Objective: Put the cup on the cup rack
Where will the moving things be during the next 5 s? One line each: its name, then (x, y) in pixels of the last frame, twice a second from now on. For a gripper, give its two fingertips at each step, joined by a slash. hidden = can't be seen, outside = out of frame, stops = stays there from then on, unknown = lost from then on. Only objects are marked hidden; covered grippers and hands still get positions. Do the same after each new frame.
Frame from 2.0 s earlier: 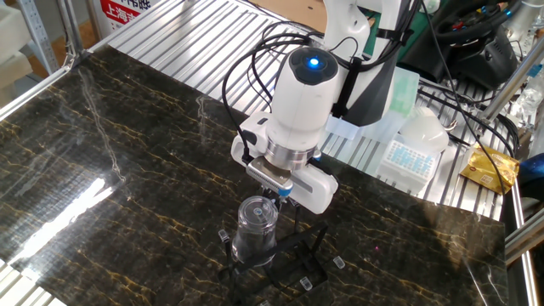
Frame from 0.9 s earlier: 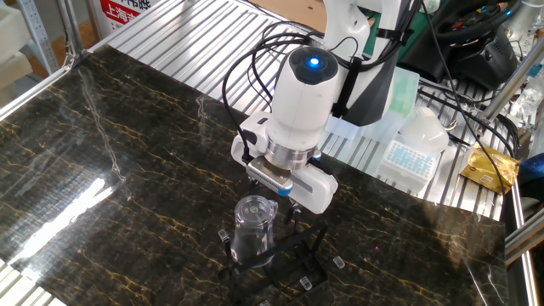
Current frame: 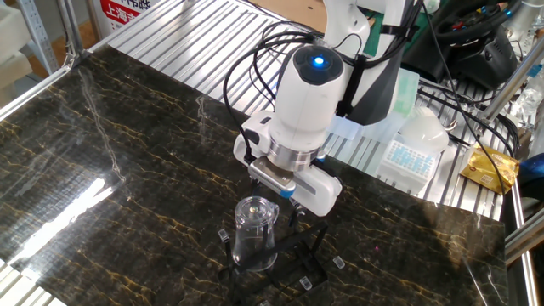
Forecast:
gripper: (256, 200)/(289, 223) (258, 197)/(292, 221) (259, 192)/(294, 216) (249, 179)/(285, 203) (229, 149)/(267, 170) (225, 122)/(265, 141) (240, 117)/(279, 135) (245, 105)/(284, 124) (240, 92)/(280, 111) (241, 89)/(280, 109) (242, 85)/(281, 106)

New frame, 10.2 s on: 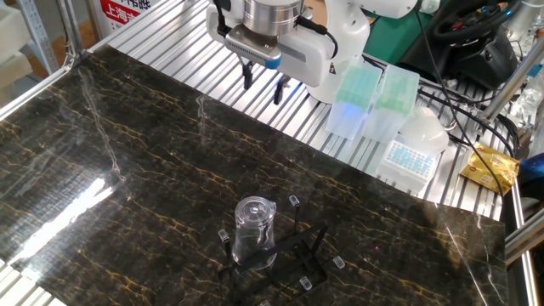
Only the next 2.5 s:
gripper: (243, 86)/(282, 105) (243, 86)/(282, 105) (262, 95)/(262, 95) stops

